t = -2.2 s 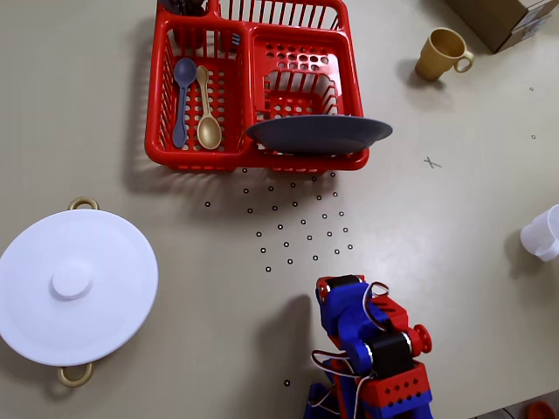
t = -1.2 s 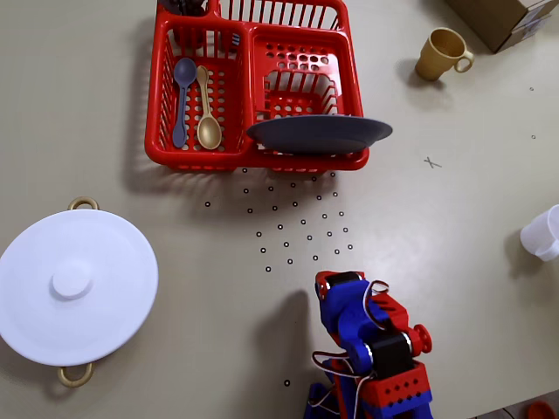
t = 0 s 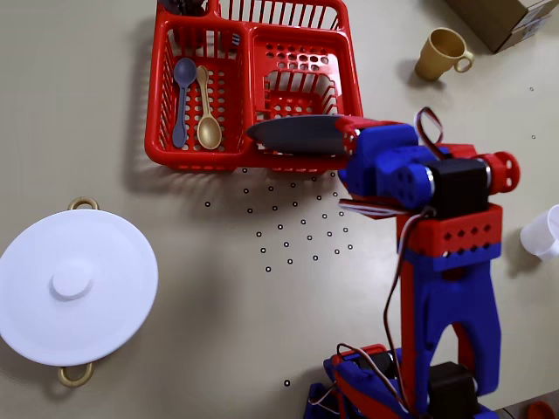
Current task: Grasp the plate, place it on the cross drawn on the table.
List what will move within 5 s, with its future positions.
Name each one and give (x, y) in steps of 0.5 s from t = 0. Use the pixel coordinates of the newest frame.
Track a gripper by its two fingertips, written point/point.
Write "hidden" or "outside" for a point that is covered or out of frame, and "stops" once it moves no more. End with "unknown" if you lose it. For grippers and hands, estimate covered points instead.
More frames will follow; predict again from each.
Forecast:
blue-gray plate: (319, 134) (319, 134) (319, 134) (319, 134) (321, 141) (323, 142) (321, 139) (335, 124) (371, 87) (423, 91) (433, 113)
red and blue gripper: (340, 173)/(340, 125) (341, 145)/(340, 92) (341, 141)/(338, 91) (338, 141)/(337, 101) (335, 139)/(335, 108) (331, 140)/(332, 127) (329, 135)/(331, 127) (340, 124)/(343, 115) (379, 93)/(382, 85) (427, 95)/(429, 87) (431, 123)/(432, 115)

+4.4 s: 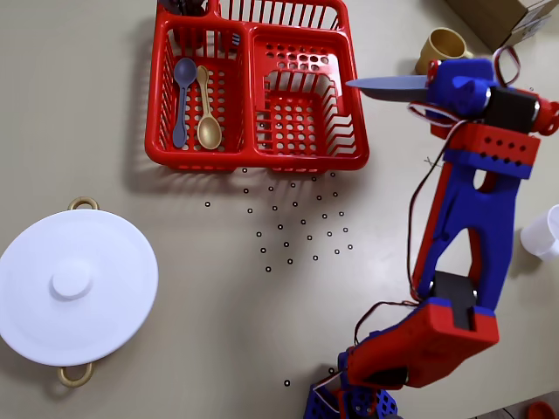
blue-gray plate: (421, 87) (431, 108) (441, 129) (433, 139) (426, 142) stops
red and blue gripper: (426, 89)/(429, 81) (430, 118)/(431, 109) (433, 146)/(434, 137) (417, 166)/(420, 155) (386, 168)/(391, 157) (342, 147)/(348, 137) (306, 153)/(311, 144) (305, 245)/(309, 236) (321, 258)/(325, 249) stops

